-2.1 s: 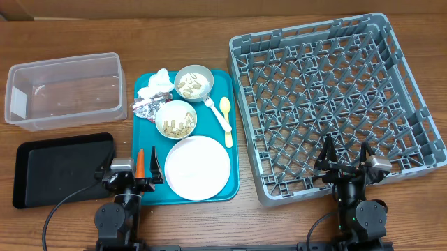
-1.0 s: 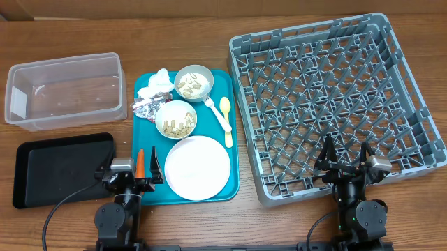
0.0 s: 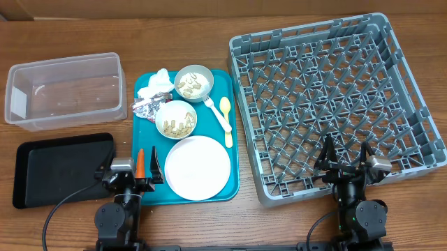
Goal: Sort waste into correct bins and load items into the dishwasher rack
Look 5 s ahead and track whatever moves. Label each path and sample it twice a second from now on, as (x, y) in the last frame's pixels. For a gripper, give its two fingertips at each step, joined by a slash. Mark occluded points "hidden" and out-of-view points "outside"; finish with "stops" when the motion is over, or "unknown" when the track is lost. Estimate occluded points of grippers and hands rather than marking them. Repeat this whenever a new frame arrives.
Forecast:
robot's right gripper: (329, 137)/(364, 143) (329, 137)/(364, 142) (339, 141)/(378, 141) (299, 136)/(333, 135) (255, 123)/(283, 121) (207, 118)/(233, 108) (206, 114)/(223, 105) (208, 119)/(223, 112) (212, 122)/(225, 115) (219, 119)/(223, 117) (222, 119)/(227, 117)

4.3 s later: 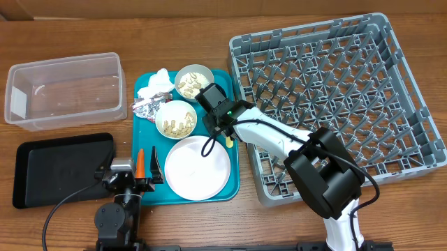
white plastic fork: hidden hidden hidden hidden (258, 93) (255, 98) hidden hidden (247, 98) stops
robot's right gripper: (217, 119)/(224, 116) (221, 121)/(225, 119) (227, 116)/(231, 114) (250, 105)/(255, 103) (260, 105)/(265, 104) (245, 111)/(267, 106) (206, 126)/(227, 118) (214, 122)/(231, 118) (216, 122)/(230, 119) (220, 121)/(234, 117) (217, 122)/(228, 120)

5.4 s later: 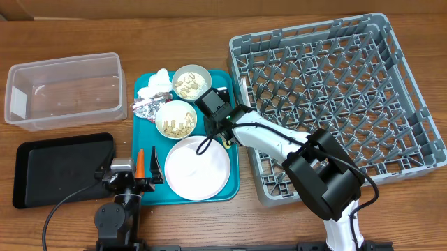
yellow plastic spoon: (226, 121) (223, 116) (235, 104) (251, 108) (257, 116) stops
robot's left gripper: (115, 148)/(153, 147) (115, 148)/(153, 147) (115, 148)/(153, 147) (115, 148)/(153, 147) (115, 148)/(153, 147) (140, 146)/(174, 153) (136, 165)/(169, 163) (149, 169)/(180, 156) (120, 170)/(160, 158) (158, 160)/(189, 157) (157, 158)/(182, 152)
robot's right gripper: (217, 123)/(225, 121) (221, 118)/(223, 118) (229, 99)/(232, 99) (258, 99)/(262, 98) (249, 92)/(270, 87) (294, 119)/(336, 110) (283, 119)/(325, 114) (272, 116)/(313, 112) (278, 117)/(320, 118) (285, 117)/(327, 122) (287, 121)/(329, 127)

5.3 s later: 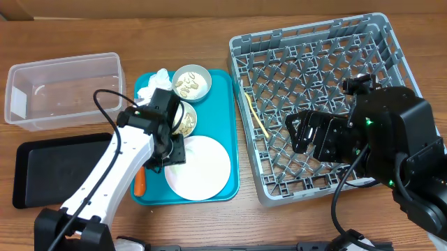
white cup: (184, 161) (184, 157) (182, 136) (182, 110) (182, 90) (188, 93) (203, 100) (209, 104) (212, 104) (219, 101) (270, 104)
robot's left gripper: (163, 162)/(180, 160) (171, 160)/(172, 160) (168, 136)/(168, 136) (172, 102)/(172, 102) (167, 89)/(167, 89) (173, 91)/(173, 91) (188, 95)/(188, 95) (193, 96)/(193, 96) (196, 96)/(196, 97) (189, 91)/(194, 99) (162, 113)/(181, 113)
robot's right gripper: (288, 121)/(330, 126) (288, 121)/(331, 126) (286, 121)/(329, 125) (256, 119)/(295, 111) (243, 118)/(261, 100) (228, 108)/(226, 85) (225, 109)/(223, 86) (218, 111)/(218, 82) (214, 113)/(213, 90) (216, 109)/(221, 92) (262, 102)/(278, 96)

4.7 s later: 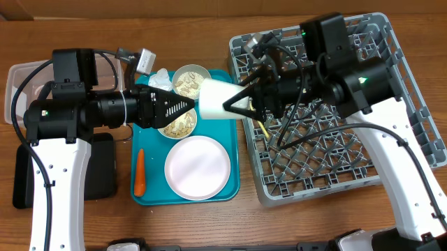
white cup: (223, 100) (301, 107) (345, 125) (362, 143) (355, 151) stops
pale pink plate: (198, 168) (198, 168) (198, 168) (198, 168) (198, 168) (198, 168) (198, 168) (196, 168) (195, 175) (205, 141) (222, 123)
robot's left gripper: (179, 99)/(192, 102) (159, 114)/(179, 114) (158, 114)/(178, 114) (157, 114)/(179, 114) (156, 115)/(179, 115) (146, 146)/(169, 140) (153, 178)/(170, 173) (163, 184)/(169, 182) (165, 188)/(165, 188) (167, 152)/(167, 152) (188, 123)/(188, 123)
robot's right gripper: (227, 106)/(236, 92) (296, 104)/(316, 105) (364, 116)/(389, 128) (352, 135)/(379, 148) (351, 116)/(384, 132) (304, 106)/(334, 111) (285, 112)/(313, 113) (285, 113)/(313, 114) (285, 113)/(313, 114) (286, 113)/(314, 114) (278, 114)/(304, 110)

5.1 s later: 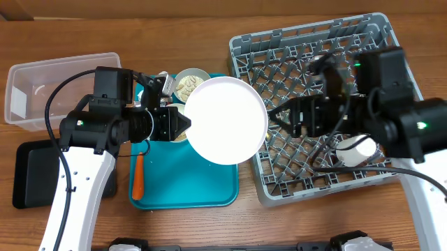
pale pink plate: (226, 121) (238, 115) (295, 91) (345, 62) (341, 74) (338, 83) stops
robot's left gripper: (189, 122)/(189, 122) (188, 121)/(191, 121) (169, 131)/(188, 130) (163, 134)/(184, 132) (162, 134)/(185, 132) (151, 137)/(176, 135) (167, 135)/(182, 133) (162, 142)/(179, 141) (145, 147)/(163, 144) (133, 156)/(154, 149) (128, 170)/(148, 163)
robot's right gripper: (270, 117)/(294, 111) (254, 117)/(258, 116) (334, 97)/(337, 97) (366, 69)/(368, 69) (341, 79)/(363, 73) (347, 55)/(396, 58) (302, 81)/(338, 83) (300, 87)/(335, 91) (299, 89)/(334, 93) (301, 94)/(337, 98) (303, 98)/(339, 103)

